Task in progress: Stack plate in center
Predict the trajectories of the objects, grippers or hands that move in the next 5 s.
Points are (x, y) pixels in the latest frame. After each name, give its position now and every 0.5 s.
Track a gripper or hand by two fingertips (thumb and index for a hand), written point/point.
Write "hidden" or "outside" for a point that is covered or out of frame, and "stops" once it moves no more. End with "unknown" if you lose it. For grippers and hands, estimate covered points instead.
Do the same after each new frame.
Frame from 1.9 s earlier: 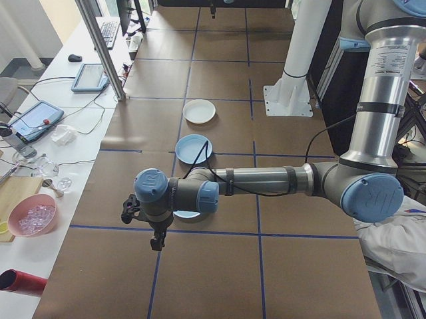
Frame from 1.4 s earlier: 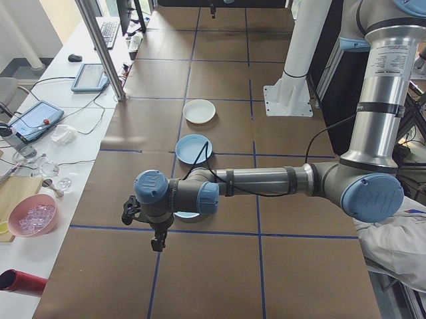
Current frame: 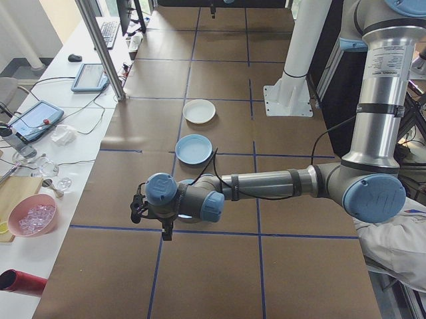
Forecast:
light blue plate: (187, 199) (187, 199) (187, 199) (187, 199) (187, 199) (188, 197) (192, 183) (196, 164) (199, 144) (197, 144) (196, 145)
robot gripper: (166, 240)/(170, 238) (164, 237)/(168, 234) (165, 234)/(169, 231) (170, 231)/(174, 228) (175, 228)/(180, 225) (177, 226)/(181, 223) (179, 212)/(183, 209) (181, 191)/(184, 189) (184, 168)/(186, 165) (182, 167)/(185, 165) (180, 166)/(183, 164)

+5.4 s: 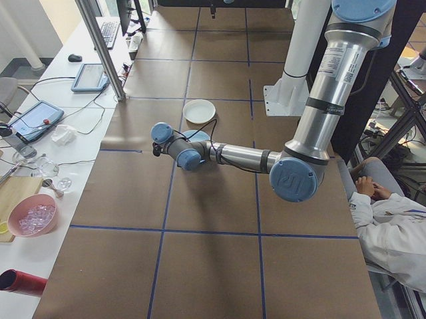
white plate: (199, 111) (199, 111) (199, 111) (199, 111) (199, 111) (199, 111) (199, 111) (199, 111) (199, 111) (194, 114) (190, 125)
robot gripper: (179, 165)/(182, 163) (178, 166)/(182, 163) (180, 151)/(183, 149) (181, 134)/(185, 132) (184, 124)/(187, 122) (187, 124)/(190, 122) (190, 124)/(193, 122) (190, 124)/(193, 122) (190, 124)/(193, 122) (186, 129)/(189, 127) (182, 143)/(186, 141)
hand on the right: (375, 183)/(370, 188) (385, 179)/(383, 172) outside outside outside outside (376, 178)/(371, 181) stops

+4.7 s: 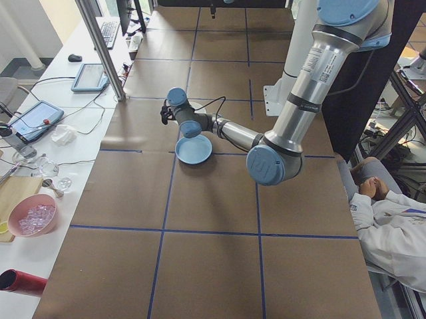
white plate: (192, 116) (189, 131) (189, 138) (190, 140) (191, 142) (192, 144) (193, 146) stops
robot gripper: (184, 132)/(187, 130) (181, 149)/(185, 147) (181, 157)/(185, 155) (183, 159)/(186, 157) (184, 161)/(188, 159) (185, 164)/(189, 161) (186, 166)/(190, 163) (184, 181)/(188, 178) (176, 214)/(180, 212) (171, 241)/(176, 239) (171, 260)/(176, 258)

